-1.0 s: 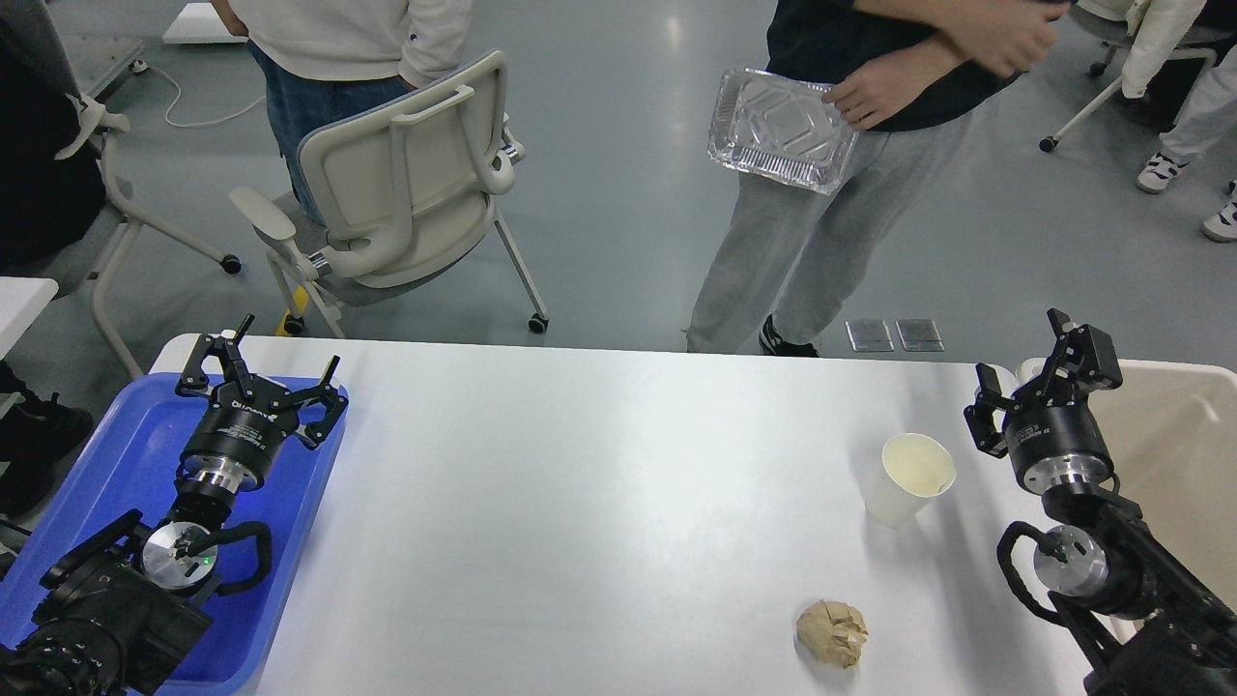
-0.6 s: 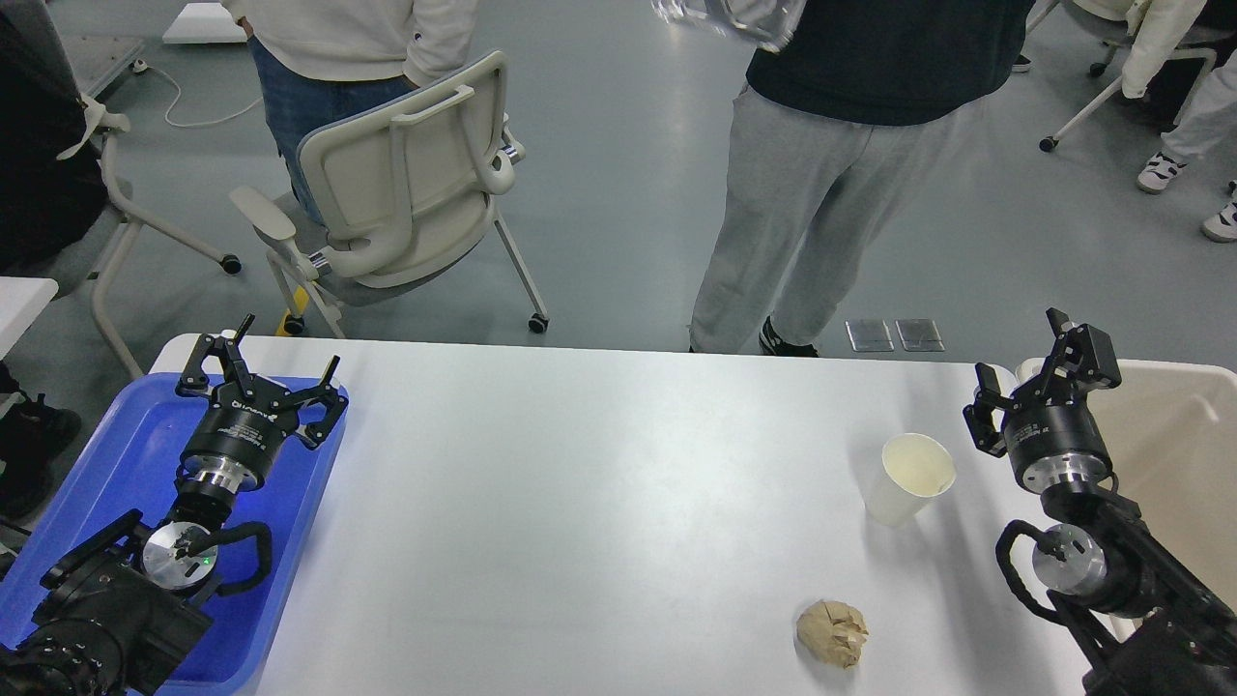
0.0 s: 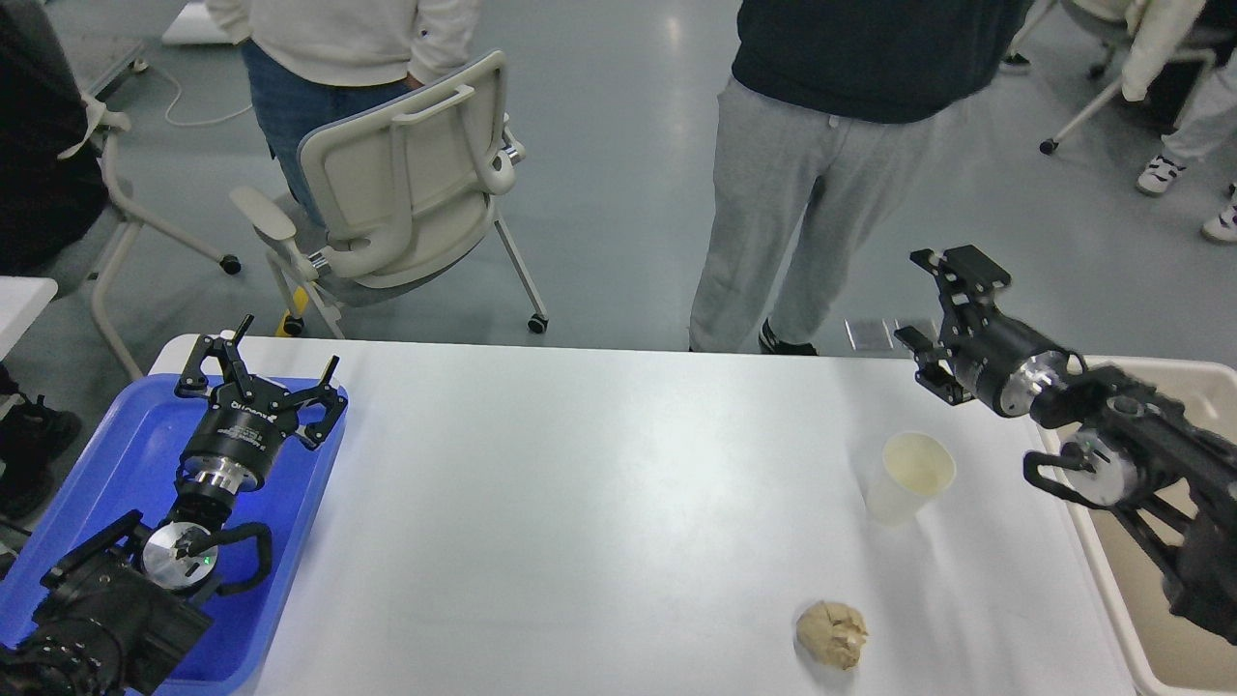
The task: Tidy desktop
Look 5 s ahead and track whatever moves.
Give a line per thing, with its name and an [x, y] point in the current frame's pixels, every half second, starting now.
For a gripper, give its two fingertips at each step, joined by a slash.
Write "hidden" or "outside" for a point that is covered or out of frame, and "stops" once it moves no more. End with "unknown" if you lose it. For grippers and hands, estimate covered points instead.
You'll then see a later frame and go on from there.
white paper cup: [908, 479] [908, 479] [908, 479] [903, 477] [895, 473] [886, 463] [913, 376] [998, 340] [1151, 387] [1216, 468] [1222, 522]
robot's right gripper: [913, 245]/[901, 316] [837, 414]/[899, 410] [870, 452]/[930, 422] [886, 447]/[918, 430] [903, 456]/[903, 456] [893, 443]/[893, 443] [914, 342]/[914, 342] [1025, 281]/[1025, 281] outside outside outside

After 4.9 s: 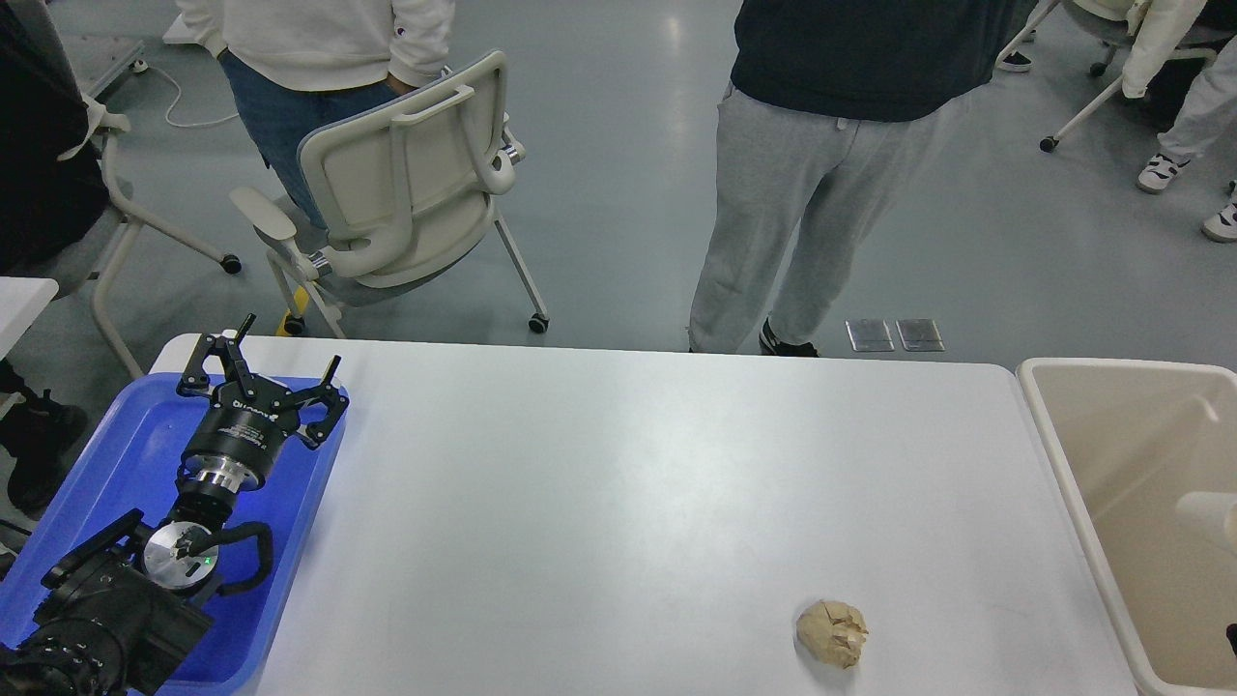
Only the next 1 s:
robot's right gripper: outside outside [1184, 375]/[1117, 428]

